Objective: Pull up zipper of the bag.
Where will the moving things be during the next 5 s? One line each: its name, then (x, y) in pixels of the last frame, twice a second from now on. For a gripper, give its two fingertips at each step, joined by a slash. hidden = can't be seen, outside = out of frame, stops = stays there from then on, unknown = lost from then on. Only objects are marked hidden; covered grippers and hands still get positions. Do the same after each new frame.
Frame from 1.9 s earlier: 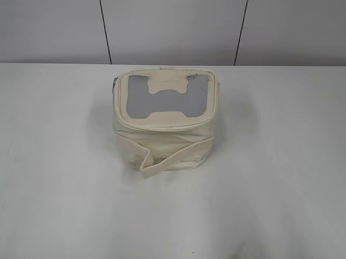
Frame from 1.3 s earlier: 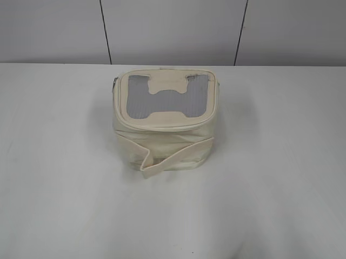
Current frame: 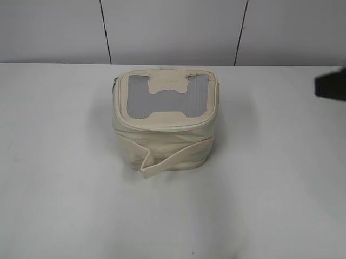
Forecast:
robot's left gripper: outside outside outside outside (31, 66)/(40, 67) (72, 70)/(78, 77) (103, 85)/(109, 104) (114, 82)/(118, 100) (119, 88)/(120, 96) (117, 84)/(119, 95) (114, 79)/(118, 97)
robot's right gripper: (321, 84)/(341, 77) (195, 25)/(202, 23) (149, 62)/(156, 57) (151, 77)/(152, 76) stops

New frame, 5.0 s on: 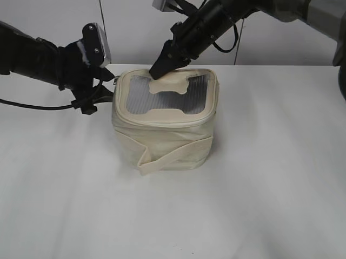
robot's left gripper: (114, 79)/(118, 97) (115, 82)/(118, 100) (118, 86)/(120, 105) (120, 89)/(120, 103) (121, 93)/(121, 99) (119, 78)/(120, 90) (119, 76)/(120, 92) (117, 81)/(118, 99) (103, 83)/(106, 99) (107, 75)/(113, 90) (117, 87)/(120, 93)

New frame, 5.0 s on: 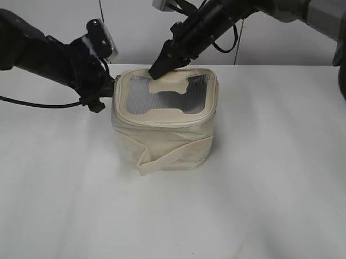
metal zipper pull with ring: (116, 80) (114, 76) (101, 90) (104, 110) (118, 127) (148, 139) (158, 142) (158, 139) (156, 141) (154, 143) (152, 142)
robot's left gripper: (117, 87)/(120, 93) (115, 84)/(115, 84) (93, 102)/(93, 102) (88, 118)/(89, 118) (109, 146)/(109, 146) (149, 162)/(149, 163) (174, 165)/(177, 171) (105, 125)/(118, 135) (143, 45)/(151, 49) (176, 57)/(183, 64) (172, 72)/(178, 78)
robot's right gripper: (151, 76)/(152, 75) (151, 76)/(152, 75) (148, 74)/(149, 74) (144, 75)/(145, 75) (147, 75)/(148, 75) (149, 75)/(150, 75) (150, 73)/(158, 75) (208, 37)/(217, 43) (240, 83)/(248, 86) (235, 95)/(245, 93) (234, 101)/(244, 99)

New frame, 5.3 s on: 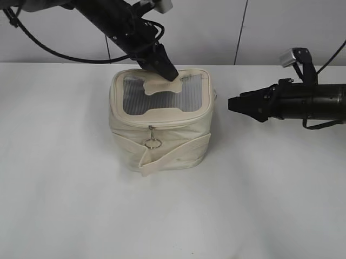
robot's right gripper: (230, 103)/(240, 99) (210, 98)/(219, 89) (202, 102)/(210, 95) (203, 96)/(204, 95) (215, 111)/(215, 111) (227, 121)/(228, 121) (214, 109)/(226, 103) (206, 105)/(216, 99) (201, 98)/(211, 93) (201, 94)/(202, 94) (209, 108)/(210, 108)

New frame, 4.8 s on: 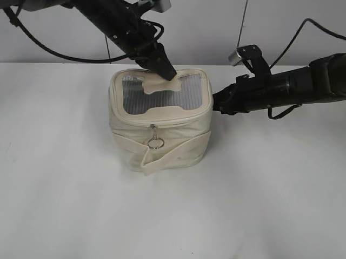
metal zipper pull with ring: (155, 140) (155, 140) (155, 140) (153, 139) (148, 138) (148, 140) stops
metal zipper pull with ring: hidden (216, 100) (217, 115) (194, 127) (154, 137) (156, 140) (159, 142) stops
robot's left gripper: (171, 77)/(171, 78) (170, 77)/(171, 78) (171, 77)/(172, 78) (171, 76)/(172, 77) (175, 77)/(177, 78) (154, 59)/(160, 61) (85, 25)/(93, 27) outside outside stops
robot's right gripper: (204, 105)/(204, 105) (214, 113)/(215, 112) (219, 126)/(220, 125) (184, 152)/(185, 151) (136, 159)/(138, 158) (197, 160)/(213, 156) (290, 176)/(312, 174) (343, 221)/outside outside stops

